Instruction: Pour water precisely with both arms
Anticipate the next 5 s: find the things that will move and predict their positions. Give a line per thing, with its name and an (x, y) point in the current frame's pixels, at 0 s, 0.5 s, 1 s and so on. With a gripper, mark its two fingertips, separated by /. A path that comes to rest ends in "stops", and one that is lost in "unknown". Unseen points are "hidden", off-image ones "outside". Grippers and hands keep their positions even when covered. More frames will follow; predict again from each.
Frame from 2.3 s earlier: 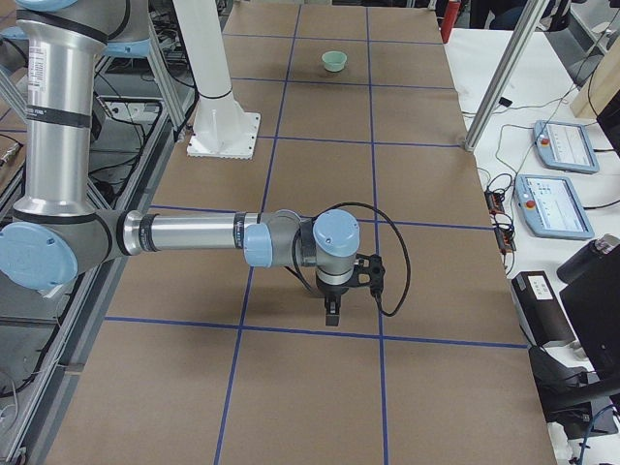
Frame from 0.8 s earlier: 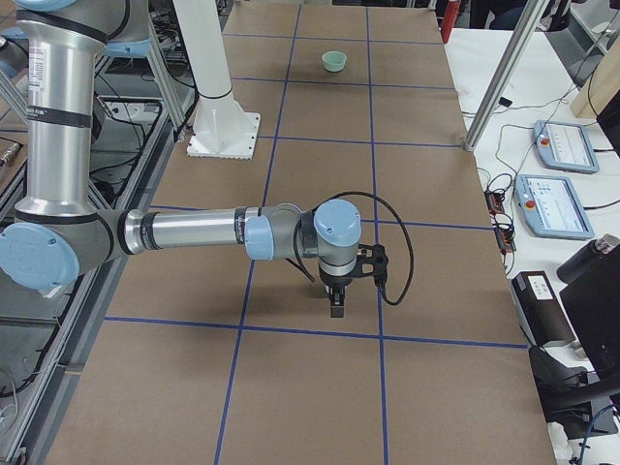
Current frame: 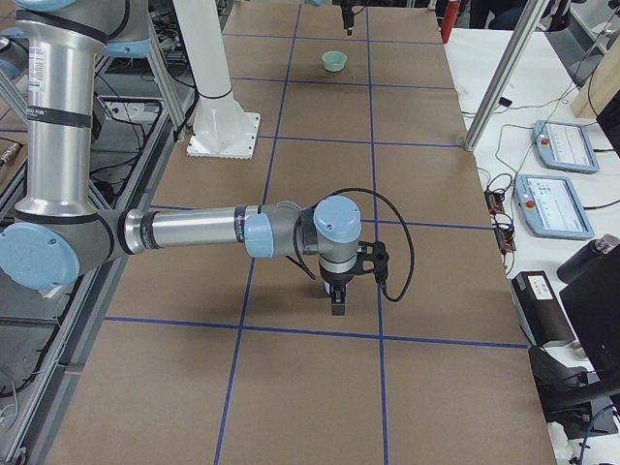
pale green bowl: (334, 61) (334, 61) (336, 58) (339, 55) (341, 52) (353, 61) (365, 75) (365, 109) (365, 131) stops
robot's left gripper: (345, 31)/(348, 37) (334, 47)/(336, 55) (330, 52)/(332, 60) (331, 58)/(332, 59) (335, 51)/(336, 51) (357, 46)/(357, 46) (357, 72)/(357, 73) (358, 114)/(358, 114) (356, 127)/(356, 128) (359, 113)/(367, 118) (360, 88)/(372, 92)
robot's right gripper: (337, 275)/(338, 309) (337, 276)/(338, 309) (336, 277)/(337, 310) (336, 277)/(336, 310) (336, 277)/(337, 311) (336, 277)/(337, 310) (336, 277)/(337, 310) (336, 277)/(337, 310) (336, 276)/(337, 310) (342, 271)/(344, 304) (349, 261)/(351, 294)

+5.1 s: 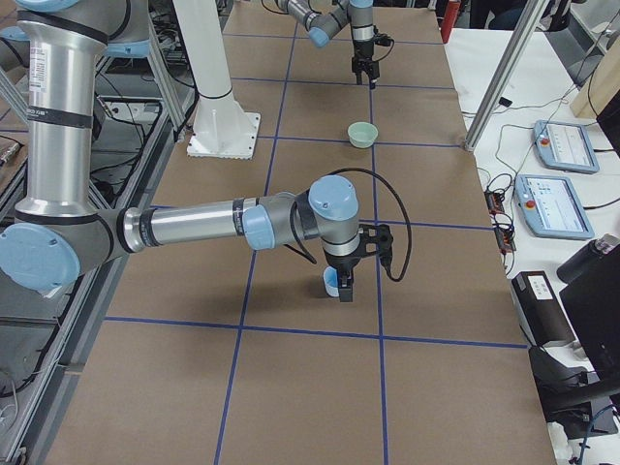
robot's left gripper: (360, 87)/(372, 91) (356, 81)/(368, 85) (356, 79)/(367, 83) (355, 77)/(366, 82) (349, 69)/(356, 75) stops
robot's right gripper: (348, 263)/(349, 296) (337, 261)/(333, 290) (323, 244)/(316, 270) (320, 254)/(312, 279) (321, 263)/(314, 288) (330, 266)/(324, 291) (336, 267)/(331, 292) (338, 268)/(333, 292) (339, 269)/(334, 293) (339, 271)/(334, 294) (340, 275)/(336, 292)

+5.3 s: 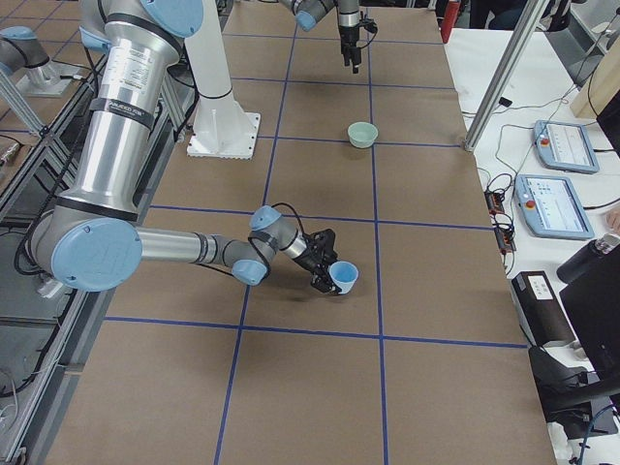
light blue cup: (342, 277) (363, 246) (383, 193) (380, 165) (371, 148) (363, 134) (361, 131) (359, 128) stops
robot's left gripper: (347, 68)/(355, 75) (349, 62)/(356, 69) (351, 51)/(356, 59) (353, 48)/(358, 56) (355, 45)/(360, 54) (356, 40)/(359, 49) (357, 34)/(359, 42) stops
robot's right gripper: (344, 273)/(341, 290) (362, 242)/(360, 261) (382, 190)/(387, 207) (375, 149)/(386, 162) (366, 135)/(379, 144) (358, 132)/(373, 137) (349, 132)/(364, 135) (350, 131)/(366, 134) (352, 131)/(368, 128) stops

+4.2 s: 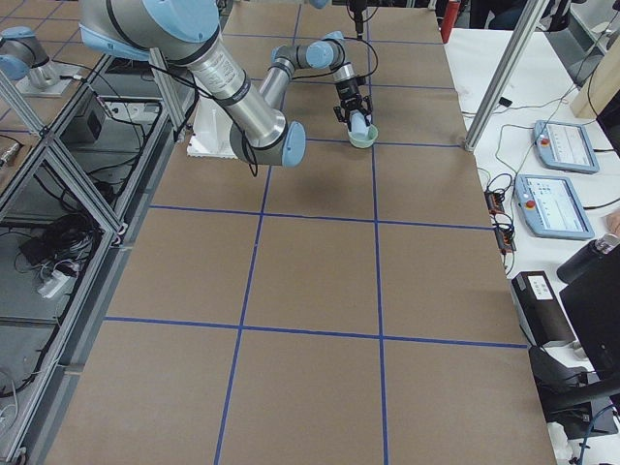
light blue cup: (358, 125) (360, 126) (361, 125) (362, 122) (364, 120) (370, 113) (371, 139) (370, 183) (369, 226) (365, 243) (361, 251)
robot's right gripper: (352, 132)/(367, 127) (354, 133)/(369, 127) (355, 135)/(370, 127) (355, 134)/(371, 126) (358, 128)/(373, 121) (361, 121)/(373, 121) (370, 126)/(378, 133) (374, 170)/(381, 182) (368, 227)/(372, 243) (364, 243)/(367, 261) (359, 249)/(363, 266)

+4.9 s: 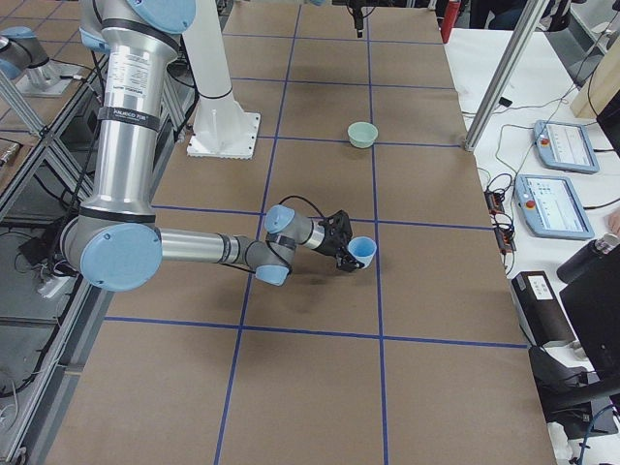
robot's left gripper: (356, 30)/(359, 39) (356, 30)/(359, 39) (356, 31)/(359, 39) (356, 31)/(359, 39) (356, 31)/(359, 39) (356, 30)/(359, 39) (356, 30)/(359, 39) (356, 30)/(359, 39) (356, 31)/(359, 39) (358, 32)/(360, 40) (362, 48)/(368, 54)
robot's right gripper: (359, 249)/(363, 266) (358, 246)/(363, 263) (358, 240)/(363, 256) (358, 238)/(363, 254) (357, 242)/(362, 258) (356, 244)/(362, 260) (354, 242)/(361, 263) (351, 238)/(360, 259) (349, 235)/(358, 257) (372, 230)/(384, 254) (396, 227)/(409, 253)

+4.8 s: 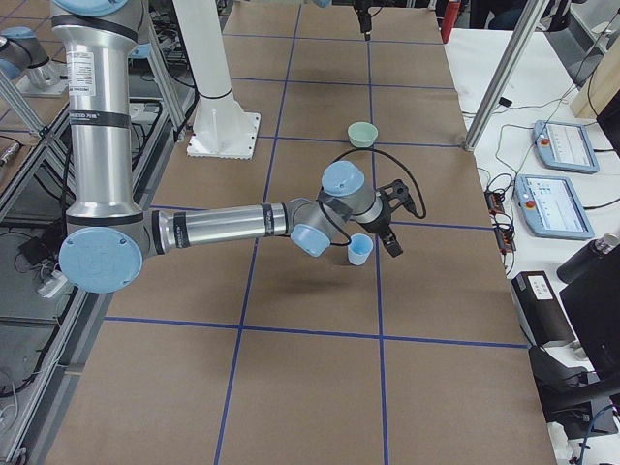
pale green bowl: (362, 135) (362, 135) (362, 135) (362, 135) (362, 135) (364, 129) (366, 122) (368, 115) (361, 97) (351, 74) (341, 54)
robot's left gripper: (363, 36)/(367, 43) (355, 72)/(363, 78) (349, 103)/(357, 111) (351, 116)/(359, 125) (354, 120)/(361, 128) (356, 125)/(360, 130) (356, 129)/(357, 130) (362, 118)/(362, 118) (361, 82)/(361, 82) (354, 57)/(354, 57) (340, 49)/(340, 49)
robot's right gripper: (388, 227)/(401, 252) (396, 233)/(410, 260) (375, 261)/(388, 289) (366, 273)/(378, 302) (365, 273)/(376, 303) (365, 273)/(376, 303) (365, 273)/(376, 302) (365, 273)/(376, 303) (364, 273)/(375, 303) (358, 277)/(366, 307) (349, 285)/(355, 317)

